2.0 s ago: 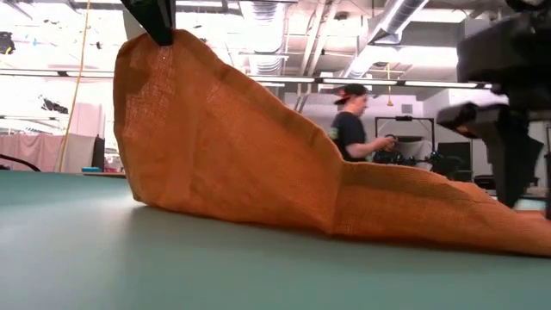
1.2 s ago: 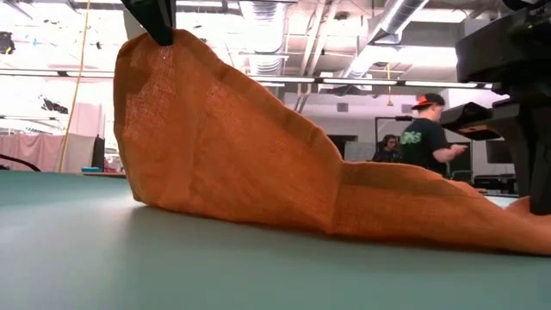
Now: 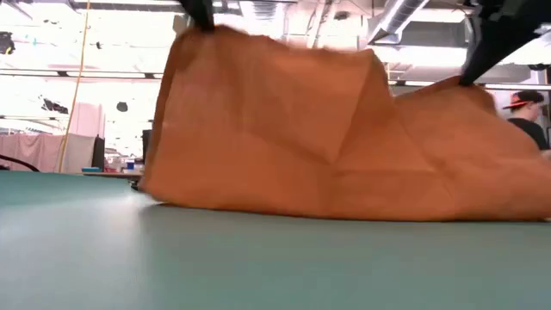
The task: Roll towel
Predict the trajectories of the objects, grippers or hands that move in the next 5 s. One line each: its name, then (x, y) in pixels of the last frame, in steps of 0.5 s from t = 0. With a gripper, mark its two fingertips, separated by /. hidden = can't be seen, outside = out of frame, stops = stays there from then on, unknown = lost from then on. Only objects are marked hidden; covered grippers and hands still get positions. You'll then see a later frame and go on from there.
orange towel: (331, 138) (331, 150) (330, 162) (328, 166) (327, 173) (327, 182) (327, 191) (322, 195) (323, 200) (331, 204) (331, 204)
left gripper: (206, 31)/(213, 29) (202, 58)/(208, 56) (198, 84)/(203, 83) (200, 101)/(205, 99) (207, 113)/(211, 111) (213, 132)/(218, 130) (219, 153)/(224, 152) (214, 156)/(219, 154) (218, 159)/(223, 156) (232, 161)/(235, 158) (206, 179)/(210, 177)
right gripper: (461, 84)/(467, 85) (444, 90)/(450, 91) (428, 96)/(433, 97) (421, 101)/(426, 103) (430, 120)/(435, 122) (428, 137)/(434, 138) (422, 152)/(428, 153) (417, 157)/(425, 159) (411, 148)/(421, 151) (405, 121)/(410, 124) (432, 163)/(438, 166)

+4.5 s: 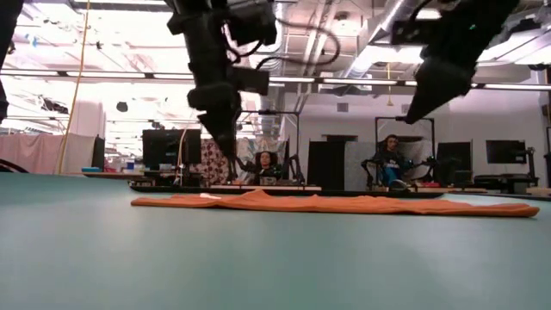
orange towel: (331, 204) (331, 204) (331, 204) (337, 206) (323, 207) (310, 207) (321, 209) (337, 214) stops
left gripper: (232, 161)/(235, 158) (206, 179)/(210, 177) (181, 198)/(186, 196) (179, 202)/(185, 200) (169, 188)/(174, 187) (176, 154)/(182, 152) (205, 129)/(210, 126) (197, 134)/(202, 130) (180, 152)/(185, 149) (159, 180)/(164, 177) (177, 195)/(181, 192)
right gripper: (405, 121)/(410, 124) (432, 163)/(438, 166) (460, 206)/(466, 207) (456, 191)/(463, 194) (394, 148)/(400, 153) (348, 155)/(354, 158) (381, 197)/(387, 200) (369, 181)/(373, 185) (323, 152)/(327, 156) (315, 152)/(319, 157) (314, 153)/(319, 158)

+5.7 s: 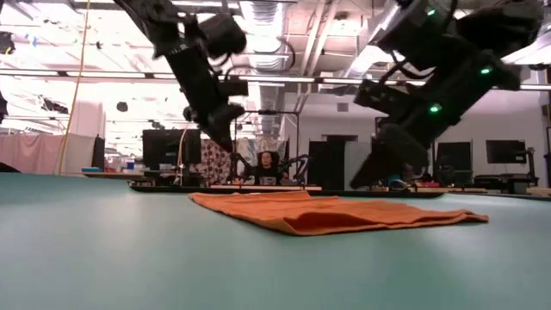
orange towel: (323, 211) (319, 212) (236, 213) (220, 214) (220, 214) (215, 214) (215, 214) (215, 214) (215, 214) (215, 208) (220, 197)
left gripper: (229, 152)/(233, 150) (229, 124)/(233, 121) (173, 113)/(179, 109) (116, 121)/(122, 116) (80, 200)/(89, 194) (62, 220)/(72, 213) (62, 220)/(72, 213) (62, 220)/(72, 213) (62, 219)/(72, 212) (69, 210)/(79, 204) (86, 192)/(96, 184)
right gripper: (350, 184)/(354, 189) (368, 207)/(374, 210) (260, 137)/(266, 142) (267, 137)/(272, 145) (280, 153)/(285, 161) (313, 185)/(326, 196) (309, 197)/(334, 222) (310, 208)/(335, 237) (320, 215)/(327, 233) (325, 207)/(324, 216) (316, 177)/(320, 184)

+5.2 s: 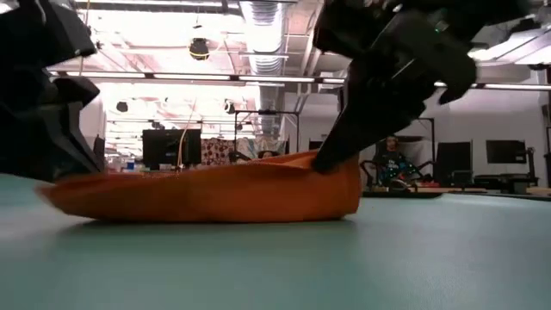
orange towel: (222, 193) (227, 197) (231, 201) (234, 203) (232, 204) (231, 204) (238, 205) stops
left gripper: (93, 184)/(103, 177) (99, 166)/(108, 159) (106, 148)/(113, 141) (113, 149)/(120, 143) (123, 177)/(130, 172) (133, 206)/(140, 201) (135, 205)/(143, 201) (136, 204)/(144, 200) (137, 202)/(145, 197) (138, 200)/(145, 195) (161, 170)/(167, 163)
right gripper: (313, 164)/(318, 171) (313, 178)/(318, 183) (313, 192)/(319, 196) (312, 200)/(318, 204) (307, 200)/(313, 203) (303, 199)/(308, 202) (317, 201)/(323, 203) (308, 139)/(313, 143) (314, 167)/(319, 171) (319, 196)/(325, 199) (322, 202)/(328, 206)

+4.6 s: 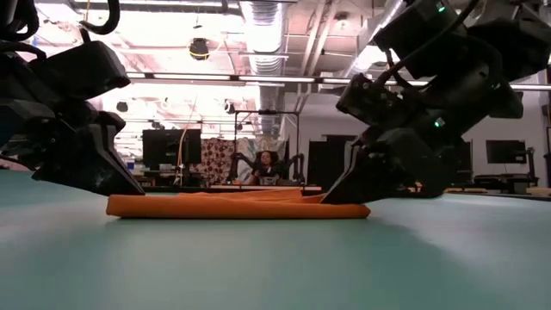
orange towel: (240, 205) (241, 205) (242, 205) (244, 206) (243, 206) (242, 206) (245, 206) (267, 207) (283, 203) (263, 187) (267, 185)
left gripper: (139, 200)/(146, 195) (160, 177)/(167, 171) (158, 208)/(166, 204) (161, 208)/(169, 205) (160, 208)/(168, 205) (158, 208)/(166, 205) (159, 204)/(165, 201) (166, 185)/(173, 179) (176, 179)/(184, 171) (170, 180)/(182, 172) (164, 185)/(176, 177)
right gripper: (320, 201)/(326, 205) (322, 202)/(328, 206) (321, 188)/(327, 192) (320, 162)/(330, 173) (320, 195)/(335, 211) (317, 206)/(323, 217) (321, 207)/(321, 214) (350, 205)/(348, 213) (361, 194)/(360, 201) (343, 164)/(340, 171) (341, 177)/(337, 183)

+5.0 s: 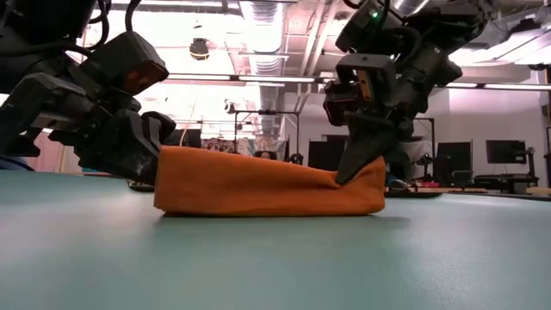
orange towel: (267, 185) (262, 187) (258, 188) (254, 190) (255, 193) (259, 197) (265, 198) (267, 196) (266, 198) (266, 202) (265, 205)
left gripper: (164, 185)/(176, 177) (161, 156)/(171, 147) (157, 126)/(165, 117) (164, 117)/(171, 108) (188, 170)/(196, 162) (179, 191)/(188, 184) (175, 201)/(182, 196) (172, 203)/(180, 197) (174, 203)/(182, 197) (180, 201)/(187, 196) (186, 200)/(193, 195)
right gripper: (341, 177)/(337, 183) (338, 185)/(336, 190) (334, 193)/(335, 198) (331, 199)/(334, 204) (330, 199)/(333, 204) (325, 195)/(328, 201) (314, 178)/(319, 184) (308, 147)/(314, 154) (312, 149)/(317, 155) (319, 170)/(324, 176) (326, 191)/(331, 196)

